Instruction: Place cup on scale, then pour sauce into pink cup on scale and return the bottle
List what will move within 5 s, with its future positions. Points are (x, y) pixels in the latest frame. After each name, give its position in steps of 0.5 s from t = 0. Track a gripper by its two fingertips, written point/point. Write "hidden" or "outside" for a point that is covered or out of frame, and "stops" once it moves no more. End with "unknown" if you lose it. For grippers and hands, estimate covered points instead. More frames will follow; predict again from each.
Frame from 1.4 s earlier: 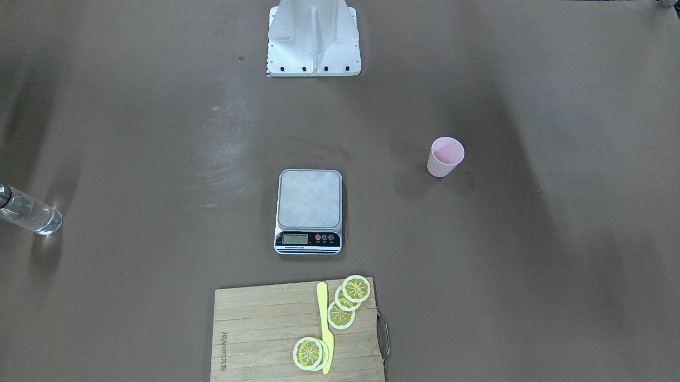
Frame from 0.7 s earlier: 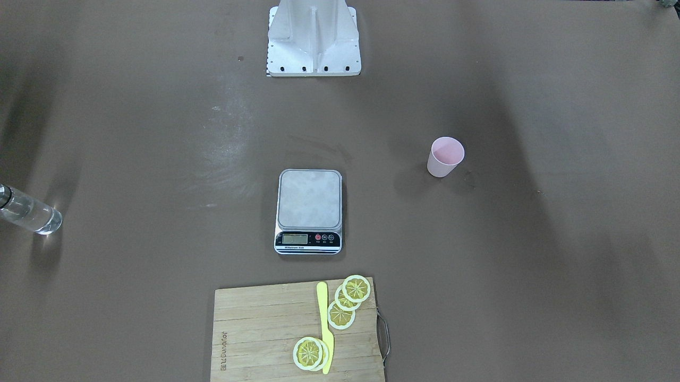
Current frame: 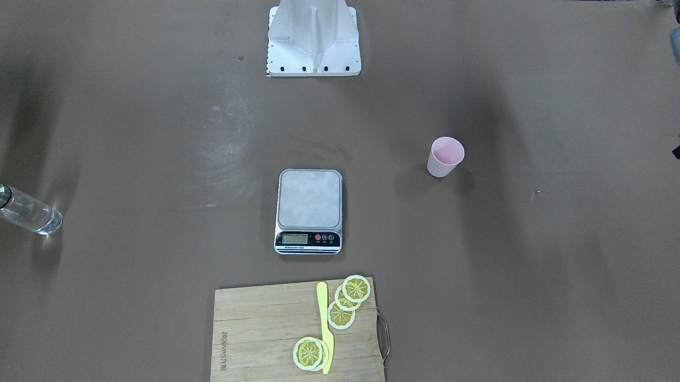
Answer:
pink plastic cup: (445, 157) (445, 157) (445, 157) (445, 157) (445, 157) (445, 157) (445, 157) (444, 156) (443, 154) (441, 153) (419, 157)
robot's left gripper: outside/(672, 157) (636, 153)/(603, 160) (569, 154)/(535, 165) (523, 143)/(489, 155) (500, 141)/(466, 150) (491, 141)/(461, 149) (486, 143)/(458, 151) (477, 141)/(452, 148) (468, 143)/(447, 148) (454, 147)/(451, 148) (446, 141)/(445, 141)
robot's right gripper: outside outside outside outside outside outside outside (9, 156)/outside (24, 165)/outside (20, 176)/outside (34, 185)/outside

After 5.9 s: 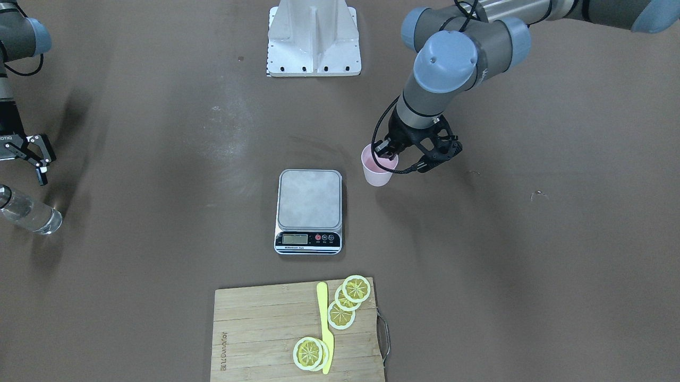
pink plastic cup: (378, 166) (351, 179) (326, 190) (311, 194) (307, 189) (303, 185) stops
robot's left gripper: (388, 157)/(387, 158) (354, 170)/(353, 171) (337, 181)/(336, 182) (320, 182)/(319, 182) (307, 170)/(306, 171) (310, 171)/(309, 172) (316, 165)/(303, 174) (338, 144)/(305, 165) (406, 135)/(366, 143) (502, 147)/(459, 151) (606, 155)/(559, 156)
robot's right gripper: (43, 187)/outside (44, 191)/outside (48, 194)/outside (41, 195)/outside (37, 203)/outside (39, 212)/outside stops

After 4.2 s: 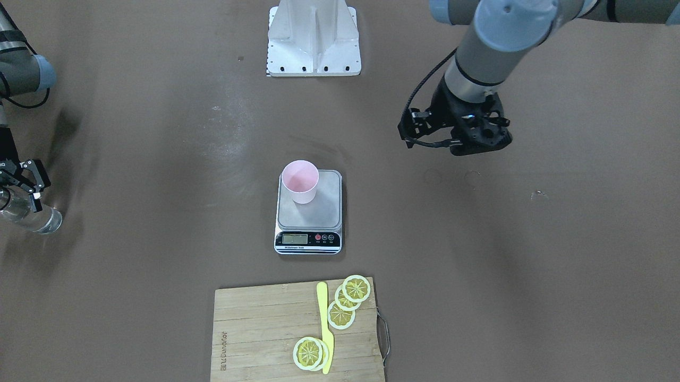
clear glass bottle with metal spout: (27, 210) (27, 210) (27, 210) (27, 210) (27, 209) (28, 206) (39, 226) (81, 223) (130, 214) (173, 206) (199, 201)
robot's left gripper: (451, 138)/(409, 143) (548, 152)/(503, 155) (651, 152)/(602, 152) outside/(679, 133) outside outside outside outside outside outside outside
robot's right gripper: (36, 214)/outside (39, 213)/outside (43, 211)/outside (38, 210)/(2, 217) (38, 207)/(5, 215) (38, 205)/outside (58, 224)/(14, 232) (85, 252)/(38, 256) (144, 233)/(100, 235) (189, 214)/(155, 214) (214, 206)/(190, 206)

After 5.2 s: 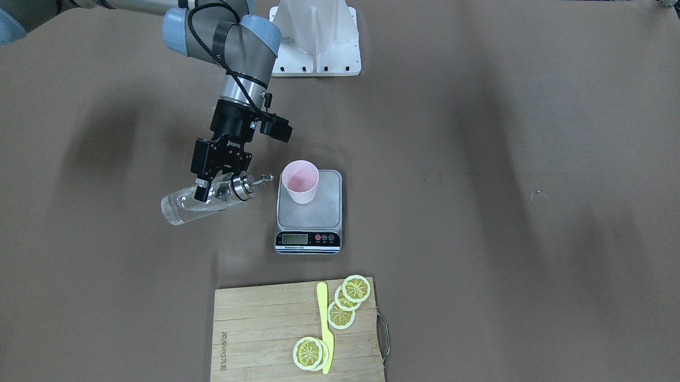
clear glass bottle with metal spout: (210, 198) (215, 194) (220, 189) (224, 186) (223, 186) (221, 186) (223, 187) (225, 188) (159, 183) (99, 182) (64, 192)
robot's right gripper: (220, 205)/(200, 205) (226, 201)/(211, 200) (230, 195)/(219, 193) (231, 191)/(223, 189) (228, 191)/(223, 189) (225, 192)/(222, 190) (226, 194)/(221, 191) (234, 195)/(217, 193) (180, 183)/(146, 183) (110, 187)/(67, 186) (56, 193)/(14, 193)

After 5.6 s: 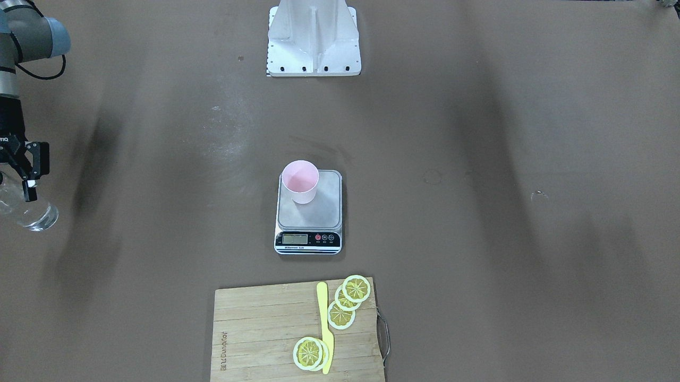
clear glass bottle with metal spout: (20, 204) (24, 211) (29, 219) (30, 223) stops
robot's right gripper: (28, 204)/outside (32, 216)/outside (37, 225)/(5, 227) (42, 227)/(11, 229) (42, 230)/(11, 232) (41, 231)/(10, 233) (41, 232)/(9, 234) (46, 234)/(11, 236) (51, 231)/(6, 235) (51, 226)/(7, 229) (50, 201)/(5, 204)

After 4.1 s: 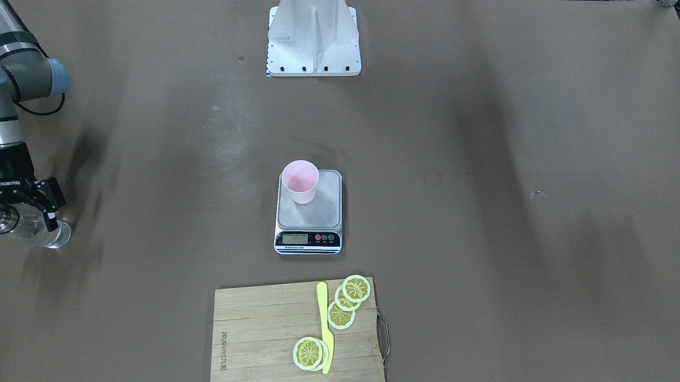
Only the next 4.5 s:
robot's right gripper: (50, 231)/(6, 234) (51, 223)/(7, 227) (50, 196)/(5, 200) (45, 164)/(1, 167) (21, 141)/outside outside outside outside outside outside

